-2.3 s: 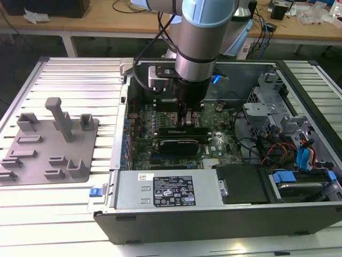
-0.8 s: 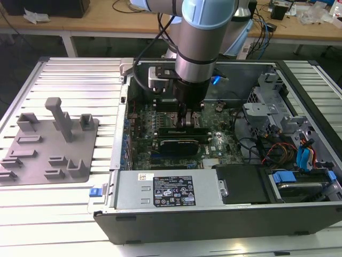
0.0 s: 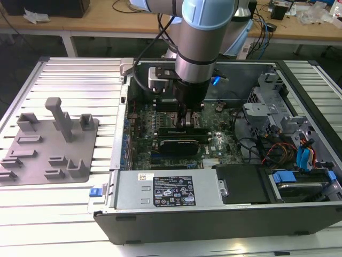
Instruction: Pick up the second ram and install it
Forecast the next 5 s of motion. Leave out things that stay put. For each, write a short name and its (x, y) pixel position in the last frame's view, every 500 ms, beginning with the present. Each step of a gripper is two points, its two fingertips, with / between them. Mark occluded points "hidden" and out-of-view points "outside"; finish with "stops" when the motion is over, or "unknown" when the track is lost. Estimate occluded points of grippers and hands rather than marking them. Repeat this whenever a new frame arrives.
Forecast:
gripper: (178, 136)/(178, 136) (178, 137)/(178, 137) (177, 137)/(177, 137) (177, 137)/(177, 137) (177, 136)/(177, 138) (179, 132)/(179, 134) (184, 132)/(184, 134) stops

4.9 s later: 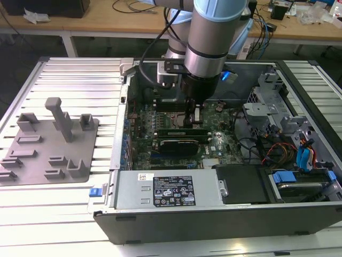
gripper: (185, 133)/(185, 133) (188, 133)/(188, 133) (192, 133)/(192, 133) (196, 133)/(196, 133) (203, 133)/(203, 133) (203, 134)/(203, 134) (203, 134)/(203, 134) stops

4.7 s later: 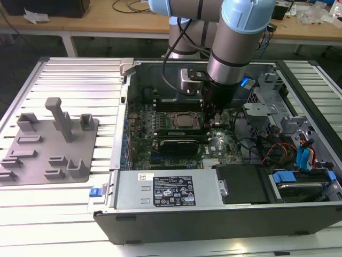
gripper: (202, 136)/(202, 136) (202, 136)/(202, 136) (203, 133)/(203, 133) (203, 132)/(203, 132) (201, 132)/(201, 132) (197, 132)/(197, 132) (193, 132)/(193, 132) (187, 132)/(187, 132) (176, 133)/(176, 133) (171, 133)/(171, 133) (171, 133)/(171, 133)

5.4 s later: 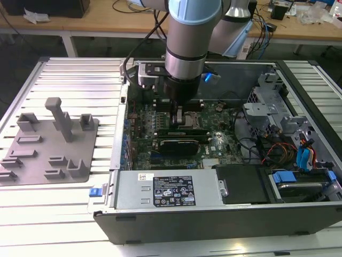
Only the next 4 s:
gripper: (171, 134)/(171, 134) (171, 135)/(171, 135) (171, 136)/(171, 136) (171, 136)/(171, 136) (171, 137)/(171, 137) (171, 135)/(171, 135) (172, 130)/(172, 130) (173, 130)/(173, 130) (180, 129)/(180, 129)

